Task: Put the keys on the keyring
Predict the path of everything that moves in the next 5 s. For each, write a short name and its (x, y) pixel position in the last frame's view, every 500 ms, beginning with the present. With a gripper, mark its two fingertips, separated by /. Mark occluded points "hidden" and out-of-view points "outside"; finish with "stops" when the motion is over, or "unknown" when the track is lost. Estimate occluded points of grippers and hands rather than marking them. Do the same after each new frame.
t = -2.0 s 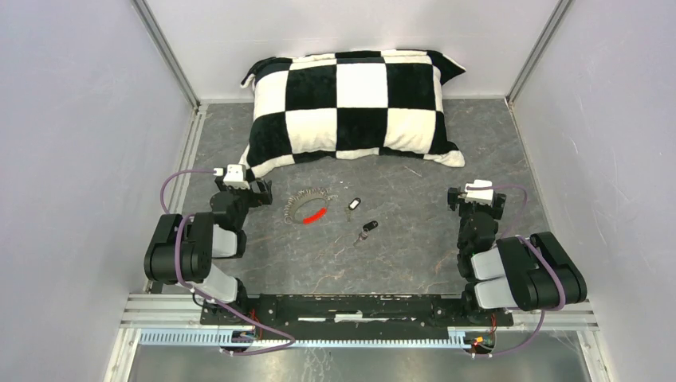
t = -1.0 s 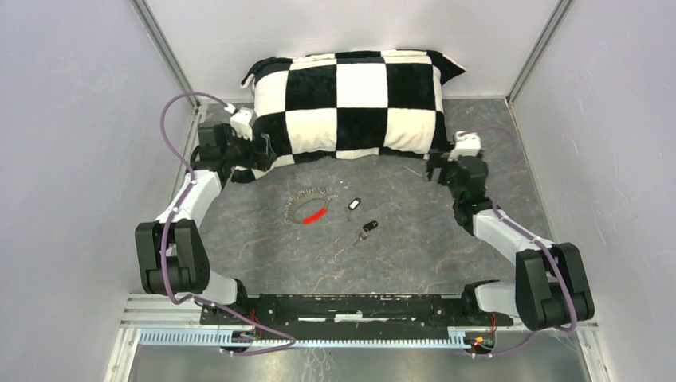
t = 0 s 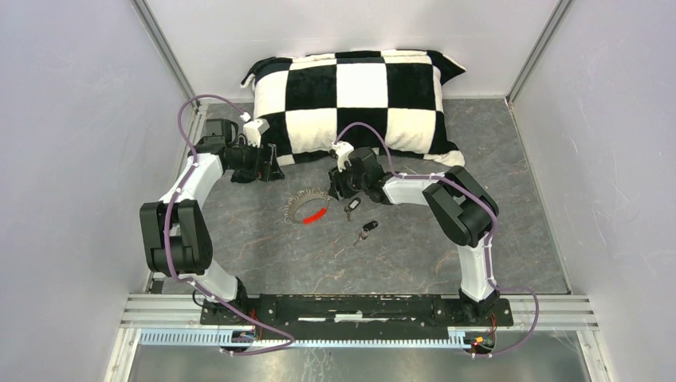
large keyring with red grip: (307, 206) (307, 206) (307, 206) (307, 206) (307, 206) (304, 207) (301, 209) (300, 209) (292, 224) (296, 230) (303, 228)
robot's left gripper: (265, 171)/(283, 176) (263, 171)/(281, 176) (262, 173)/(280, 178) (262, 172)/(280, 178) (261, 171)/(280, 176) (261, 171)/(279, 176) (267, 173)/(285, 182) (281, 185)/(290, 208) (292, 199)/(292, 232) (294, 200)/(295, 235) (293, 207)/(293, 241)
robot's right gripper: (330, 192)/(338, 187) (328, 194)/(336, 189) (330, 200)/(342, 190) (327, 201)/(335, 193) (332, 199)/(334, 197) (328, 198)/(332, 195) (326, 196)/(326, 196) (305, 187)/(305, 187) (290, 206)/(290, 206) (283, 208)/(283, 208) (290, 212)/(290, 212)

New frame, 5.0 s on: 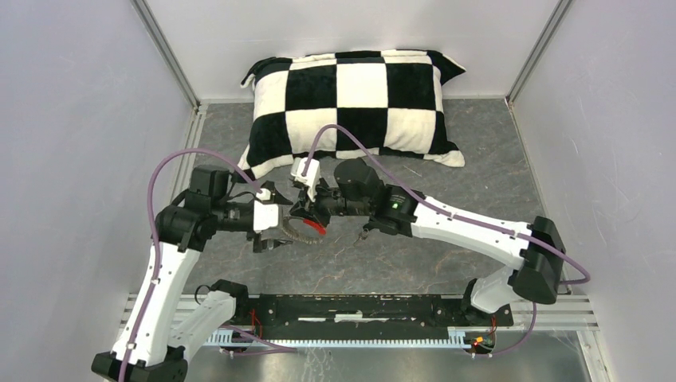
robot's left gripper: (292, 206)/(293, 240) (291, 197)/(296, 227) (293, 202)/(298, 224) (292, 198)/(298, 219) (295, 208)/(298, 219) (295, 213)/(297, 220) (292, 208)/(297, 230) (291, 205)/(296, 227) (293, 200)/(297, 217) (297, 208)/(297, 211) (299, 212)/(299, 212)
robot's right gripper: (291, 212)/(291, 212) (298, 214)/(298, 214) (305, 211)/(305, 211) (303, 212)/(303, 212) (303, 207)/(303, 207) (304, 206)/(304, 206) (308, 205)/(308, 205) (305, 206)/(305, 206) (303, 208)/(303, 208) (301, 208)/(301, 208) (304, 214)/(304, 214)

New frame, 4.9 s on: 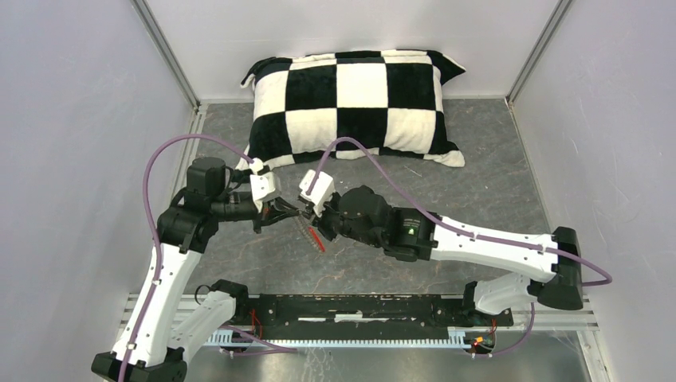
large keyring with red grip: (311, 232) (316, 239) (304, 250) (304, 243) (302, 242) (302, 243) (305, 240) (311, 233) stops
robot's left gripper: (298, 212)/(298, 212) (303, 214)/(303, 214) (300, 223)/(300, 223) (296, 222)/(296, 222) (293, 227)/(293, 227) (299, 218)/(299, 218) (301, 211)/(301, 211) (303, 206)/(303, 206) (304, 206)/(304, 206) stops
robot's right gripper: (303, 213)/(303, 213) (318, 213)/(323, 203) (315, 229)/(322, 205) (308, 229)/(310, 211) (318, 219)/(324, 198) (318, 226)/(322, 206) (356, 210)/(373, 190) (387, 195)/(411, 181) (367, 223)/(379, 207) (363, 235)/(373, 226) (362, 231)/(370, 226)

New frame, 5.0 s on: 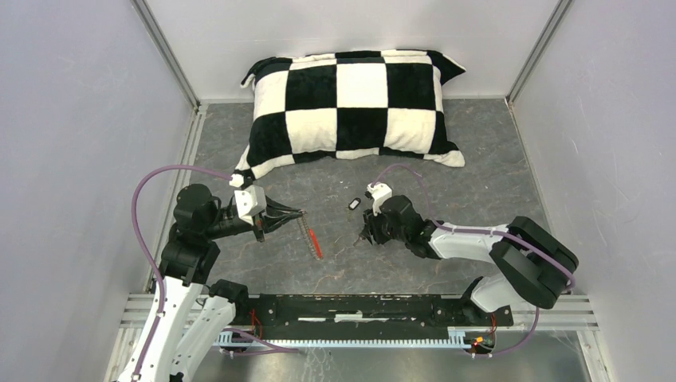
large keyring with red grip: (311, 236) (311, 236) (308, 237) (308, 237) (308, 238) (307, 241) (306, 243) (306, 245) (307, 246) stops
black-headed key: (367, 230) (367, 230) (361, 227) (349, 225) (332, 230) (314, 229) (305, 226) (307, 227) (309, 227) (309, 227) (306, 234)
robot's left gripper: (302, 212)/(302, 212) (301, 212)/(301, 212) (301, 214)/(301, 214) (301, 214)/(301, 214) (301, 218)/(301, 218) (300, 223)/(300, 223) (300, 225)/(300, 225) (300, 226)/(300, 226) stops
robot's right gripper: (363, 231)/(370, 227) (364, 229)/(365, 228) (359, 225)/(359, 225) (350, 224)/(350, 224) (328, 225)/(328, 225) (310, 228)/(310, 228) stops

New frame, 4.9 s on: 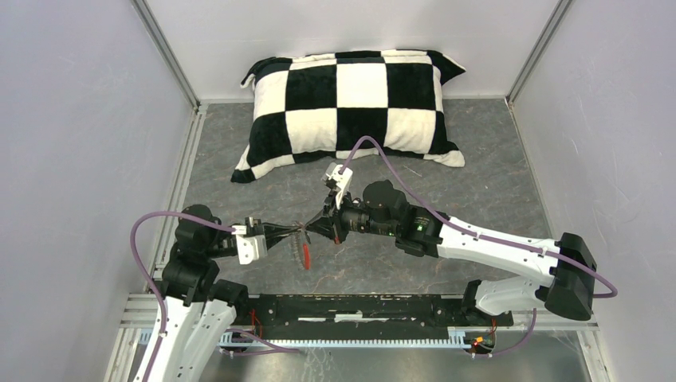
black-headed key: (306, 233) (304, 237) (308, 234) (311, 236) (308, 238) (309, 244) (307, 246) (307, 247) (311, 243) stops
robot's right gripper: (307, 224)/(307, 224) (313, 227)/(318, 216) (314, 227)/(318, 209) (307, 230)/(308, 217) (305, 227)/(305, 227) (306, 236)/(305, 231) (310, 244)/(308, 229) (305, 239)/(305, 235) (307, 231)/(307, 231) (312, 226)/(312, 226) (309, 226)/(309, 226)

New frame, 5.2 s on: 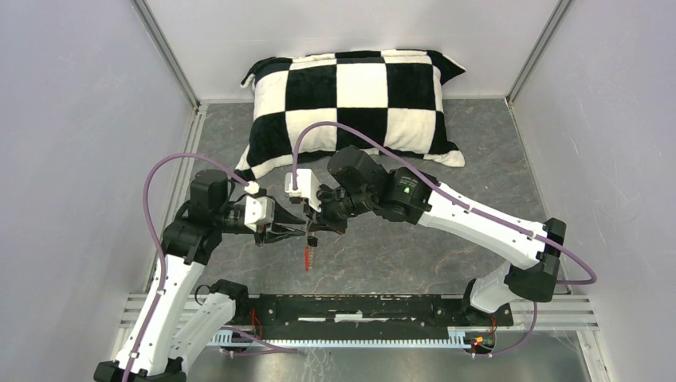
robot's left gripper: (305, 224)/(305, 231) (306, 229)/(306, 229) (308, 214)/(308, 214) (308, 211)/(308, 211) (308, 210)/(308, 210) (309, 210)/(309, 210) (310, 211)/(310, 211) (310, 212)/(310, 212) (308, 203)/(309, 218) (309, 205)/(310, 217) (309, 217)/(309, 218)
robot's right gripper: (308, 227)/(308, 227) (307, 228)/(307, 227) (322, 202)/(324, 193) (310, 207)/(311, 199) (320, 203)/(321, 189) (315, 211)/(314, 204) (312, 209)/(312, 208) (312, 210)/(312, 210) (317, 204)/(317, 204) (312, 214)/(312, 214) (308, 214)/(308, 214)

